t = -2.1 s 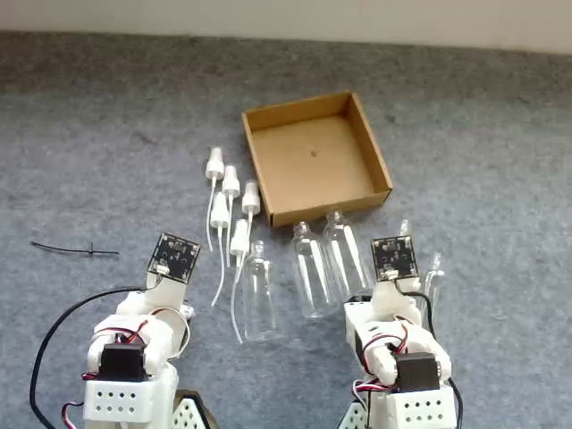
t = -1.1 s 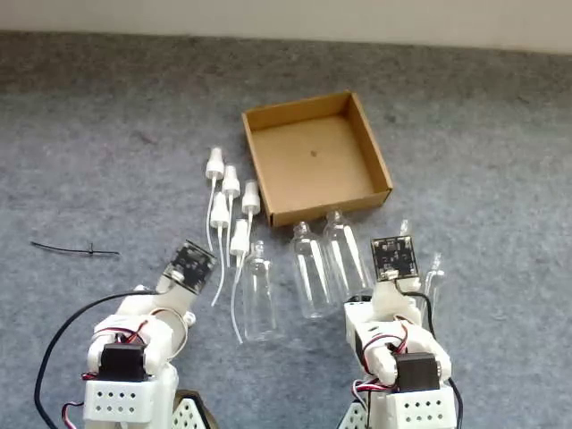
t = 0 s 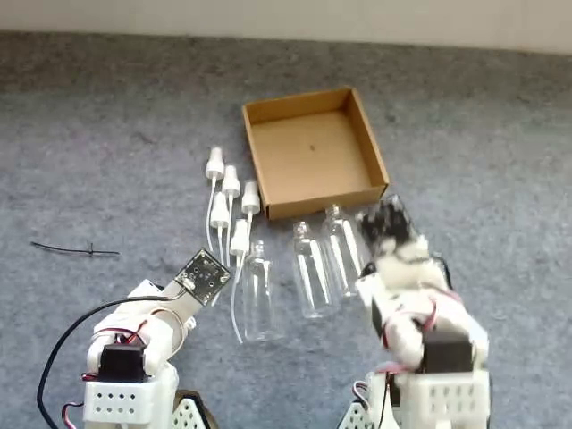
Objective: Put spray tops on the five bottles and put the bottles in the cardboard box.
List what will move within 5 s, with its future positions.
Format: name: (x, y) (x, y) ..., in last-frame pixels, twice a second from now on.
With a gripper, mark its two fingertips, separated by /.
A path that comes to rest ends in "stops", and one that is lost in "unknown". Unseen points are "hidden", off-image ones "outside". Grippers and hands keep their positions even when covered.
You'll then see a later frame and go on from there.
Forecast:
right gripper: (379, 264)/(393, 260) (379, 229)/(401, 226) (379, 235)/(404, 231) (389, 242)/(414, 240) (394, 227)/(420, 226) (412, 250)/(441, 251) (423, 273)/(452, 275) (444, 252)/(473, 253) (458, 234)/(486, 235) (455, 233)/(483, 233) (452, 238)/(480, 237)

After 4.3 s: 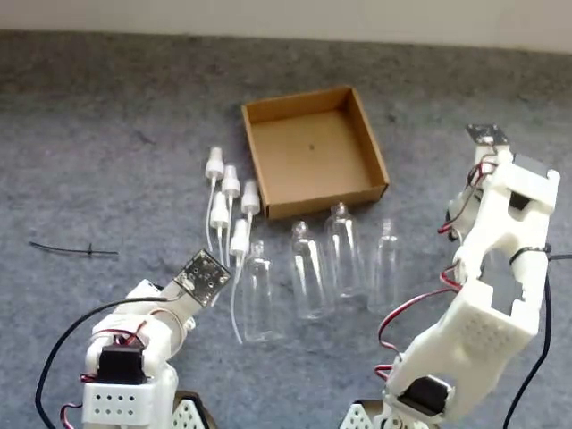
clear plastic bottle: hidden hidden hidden hidden (483, 240) (449, 209) (441, 223) hidden hidden hidden (488, 423)
left gripper: (163, 298)/(170, 305) (163, 298)/(170, 305) (163, 298)/(170, 305) (163, 298)/(170, 305) (163, 298)/(170, 305) (150, 243)/(170, 259) (139, 179)/(174, 186) (184, 154)/(218, 155) (184, 156)/(218, 159) (176, 153)/(212, 155) (141, 161)/(184, 155)
right gripper: (456, 231)/(484, 231) (453, 236)/(481, 235) (454, 235)/(482, 235) (461, 225)/(489, 227) (469, 215)/(496, 219) (430, 182)/(462, 179) (407, 192)/(440, 184) (382, 225)/(410, 216) (395, 234)/(424, 226) (395, 250)/(425, 242) (377, 278)/(405, 269)

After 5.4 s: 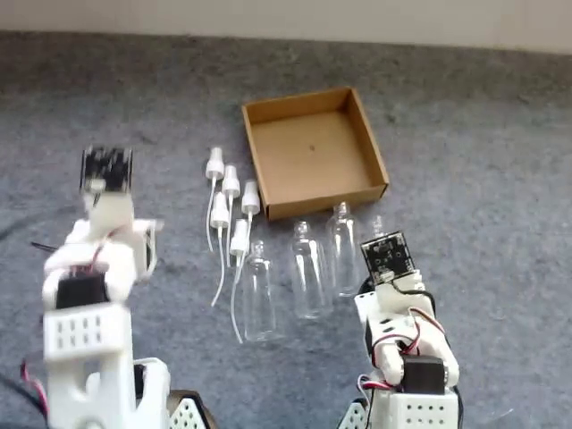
clear plastic bottle: (493, 422) (496, 396) (477, 326) (439, 281) (438, 283) (438, 283) (438, 283) (438, 283) (439, 283) (467, 270) (497, 251)
clear plastic bottle: (384, 265) (398, 259) (395, 261) (392, 263) stops
left gripper: (109, 234)/(154, 229) (86, 262)/(122, 250) (79, 272)/(112, 261) (80, 273)/(113, 263) (80, 273)/(113, 263) (91, 273)/(125, 267) stops
right gripper: (371, 281)/(400, 273) (373, 292)/(403, 283) (373, 302)/(403, 293) (373, 302)/(403, 293) (373, 302)/(403, 293) (375, 290)/(409, 281) (404, 278)/(436, 281) (432, 267)/(463, 282) (438, 265)/(454, 295) (464, 253)/(463, 286) (496, 234)/(486, 266)

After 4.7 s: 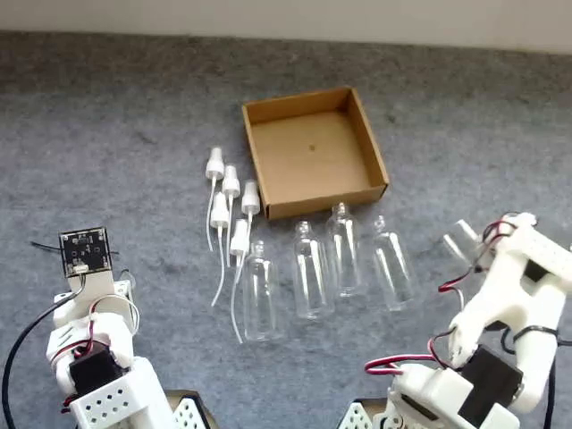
clear plastic bottle: (484, 262) (505, 244) (514, 237) (514, 237) (511, 247) hidden (426, 290) (474, 295) (476, 290) hidden hidden
clear plastic bottle: (391, 264) (391, 264) (391, 264) (391, 264) (391, 264) (394, 264) (378, 267) (398, 267) stops
right gripper: (485, 245)/(478, 277) (504, 227)/(492, 259) (520, 215)/(505, 246) (525, 215)/(508, 244) (512, 232)/(498, 259) (465, 252)/(486, 262) (423, 293)/(452, 277) (453, 306)/(485, 290) (458, 290)/(492, 277) (447, 263)/(484, 252) (470, 266)/(506, 259)

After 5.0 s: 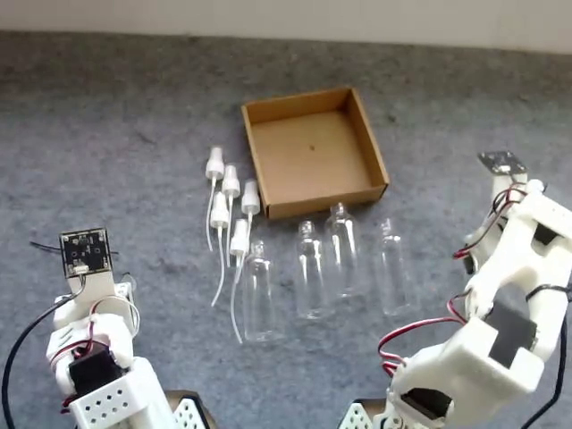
clear plastic bottle: hidden hidden hidden hidden hidden hidden (379, 250) (377, 252) (376, 248) (328, 229) (291, 218)
white spray top: (214, 183) (214, 183) (214, 183) (214, 183) (214, 183) (214, 183) (214, 183) (210, 183) (184, 164) (202, 162) (212, 159)
left gripper: (92, 277)/(127, 273) (92, 277)/(127, 273) (92, 277)/(127, 273) (104, 267)/(141, 264) (120, 251)/(158, 250) (149, 212)/(186, 212) (179, 174)/(214, 174) (205, 162)/(221, 164) (177, 143)/(193, 145) (192, 125)/(220, 130) (202, 107)/(241, 116)
right gripper: (470, 266)/(506, 259) (467, 277)/(502, 265) (474, 283)/(500, 272) (460, 256)/(488, 245) (442, 235)/(472, 224) (406, 242)/(439, 228) (370, 248)/(406, 232) (354, 254)/(391, 236) (353, 247)/(391, 231) (301, 226)/(341, 205) (262, 214)/(302, 188)

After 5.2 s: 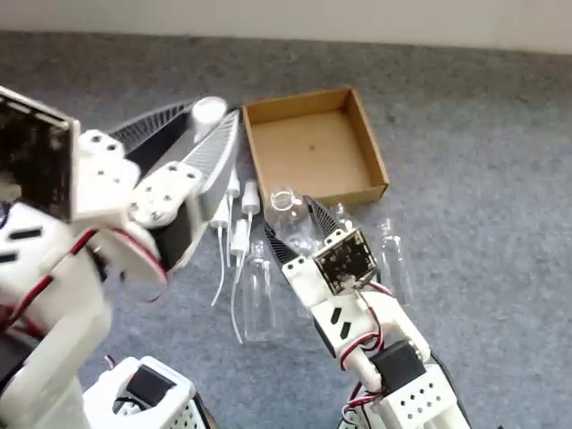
clear plastic bottle: (294, 228) (294, 230) (294, 231) (297, 232) (304, 236) (307, 237) (308, 236) (309, 236) (317, 212) (315, 150) (282, 88)
white spray top: (206, 156) (269, 120) (290, 104) (285, 124) (283, 176) (286, 196) (291, 193) (294, 191) (311, 172) (321, 113) (282, 49)
left gripper: (198, 100)/(238, 111) (262, 68)/(299, 78) (283, 52)/(319, 63) (277, 75)/(312, 84) (272, 136)/(304, 145) (273, 163)/(303, 169) (279, 167)/(306, 169) (281, 175)/(307, 175) (235, 182)/(270, 186) (162, 191)/(210, 199) (143, 211)/(187, 210)
right gripper: (265, 223)/(305, 196) (265, 224)/(305, 198) (265, 225)/(305, 198) (267, 227)/(307, 200) (272, 231)/(313, 205) (274, 230)/(316, 205) (274, 225)/(317, 201) (274, 224)/(318, 201) (287, 200)/(334, 179) (292, 137)/(340, 122) (261, 78)/(302, 66)

